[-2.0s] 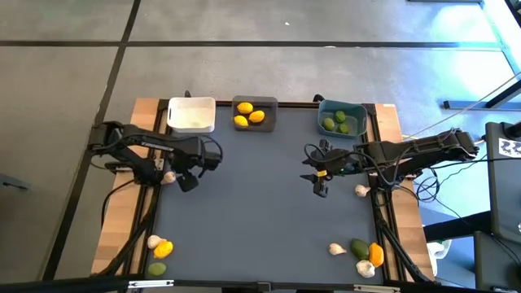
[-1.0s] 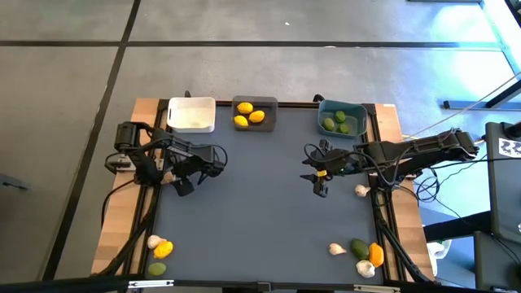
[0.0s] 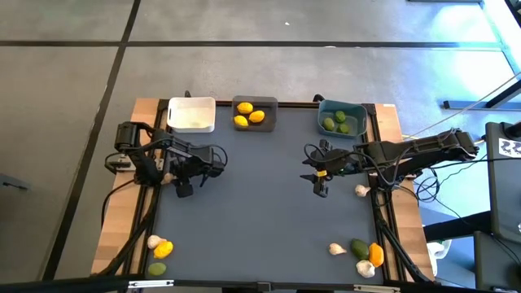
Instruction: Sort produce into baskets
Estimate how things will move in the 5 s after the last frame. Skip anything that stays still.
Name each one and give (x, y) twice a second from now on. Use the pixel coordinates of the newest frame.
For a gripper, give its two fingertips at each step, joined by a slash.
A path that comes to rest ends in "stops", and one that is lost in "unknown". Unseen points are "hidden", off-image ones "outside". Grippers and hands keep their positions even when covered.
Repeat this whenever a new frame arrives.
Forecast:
garlic bulb: (168, 177) (177, 167) hidden hidden hidden hidden hidden hidden (200, 124) stops
robot's left gripper: (171, 175)/(172, 182) (179, 164)/(180, 171) (188, 140)/(190, 147) (199, 121)/(203, 127) (200, 111)/(205, 116) (197, 108)/(206, 116) (201, 113)/(211, 122) (209, 135)/(216, 146) (207, 170)/(210, 182) (205, 193)/(207, 207) (202, 217)/(205, 231)

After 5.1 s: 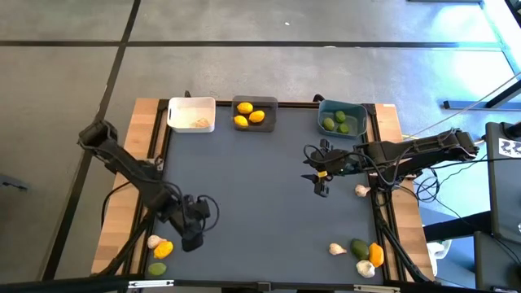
yellow lemon: (164, 249) (164, 249) (162, 251) (159, 251) (160, 251) hidden hidden hidden (227, 150) (238, 126) (242, 114)
robot's left gripper: (199, 223)/(202, 236) (171, 242)/(177, 254) (160, 243)/(166, 255) (159, 244)/(164, 255) (161, 247)/(163, 256) (171, 239)/(175, 248) (193, 208)/(196, 217) (211, 175)/(215, 184) (228, 147)/(233, 156) (238, 125)/(244, 132) (241, 112)/(247, 118)

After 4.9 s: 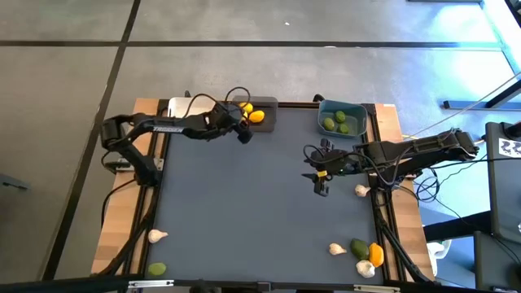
robot's left gripper: (240, 114)/(247, 121) (238, 109)/(247, 116) (243, 113)/(252, 123) (250, 143)/(256, 156) (252, 159)/(257, 174) stops
robot's right gripper: (302, 175)/(304, 163) (302, 174)/(305, 162) (303, 175)/(306, 163) (314, 202)/(315, 189) (333, 227)/(336, 216) (345, 239)/(353, 228) (356, 252)/(365, 239) (357, 253)/(367, 241) (355, 253)/(365, 241) (355, 249)/(360, 241) (350, 245)/(355, 236)

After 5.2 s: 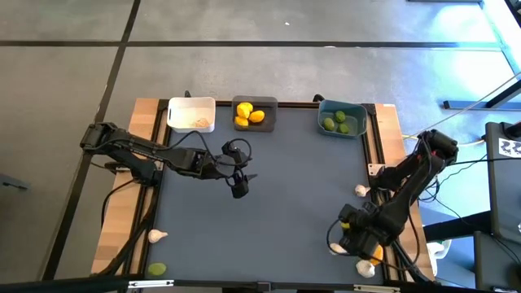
robot's right gripper: (346, 233)/(352, 225) (335, 204)/(342, 196) (331, 177)/(337, 169) (332, 143)/(339, 136) (324, 119)/(332, 113) (328, 109)/(336, 104) (327, 113)/(338, 107) (329, 118)/(341, 109) (330, 145)/(339, 133) (336, 173)/(343, 159) (341, 187)/(347, 173)

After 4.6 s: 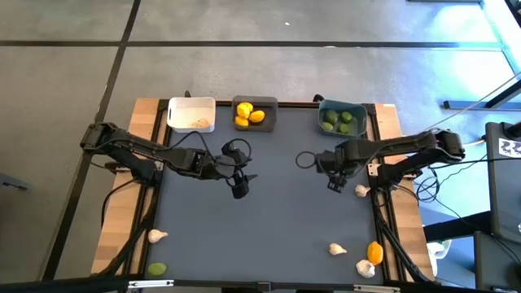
robot's right gripper: (337, 178)/(344, 164) (343, 189)/(349, 174) (354, 193)/(360, 178) (356, 195)/(361, 179) (359, 194)/(364, 180) (359, 195)/(365, 182) (360, 194)/(366, 182) (362, 194)/(367, 182) (357, 199)/(360, 190) (360, 198)/(363, 190) (359, 200)/(364, 186)

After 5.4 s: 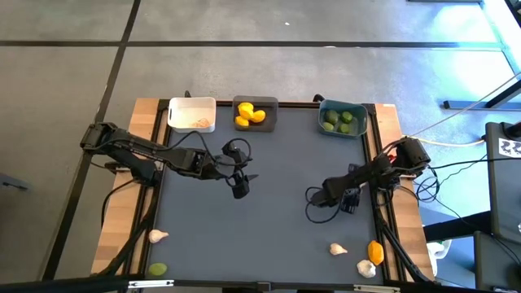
garlic bulb: hidden hidden hidden hidden (287, 184) (278, 189) (278, 190) (270, 182) (247, 160) (228, 144) hidden
robot's left gripper: (253, 160)/(258, 175) (253, 160)/(258, 175) (253, 160)/(258, 175) (257, 163)/(260, 179) (265, 170)/(267, 187) (273, 179)/(274, 195) (274, 191)/(274, 193) (270, 189)/(270, 189) (243, 164)/(243, 166) (215, 141)/(215, 142) (199, 123)/(200, 124)
robot's right gripper: (358, 195)/(362, 181) (354, 188)/(355, 180) (338, 185)/(340, 179) (308, 182)/(310, 176) (282, 192)/(283, 186) (275, 196)/(275, 190) (274, 199)/(274, 192) (289, 201)/(290, 186) (310, 197)/(316, 184) (326, 194)/(334, 184) (324, 192)/(332, 183)

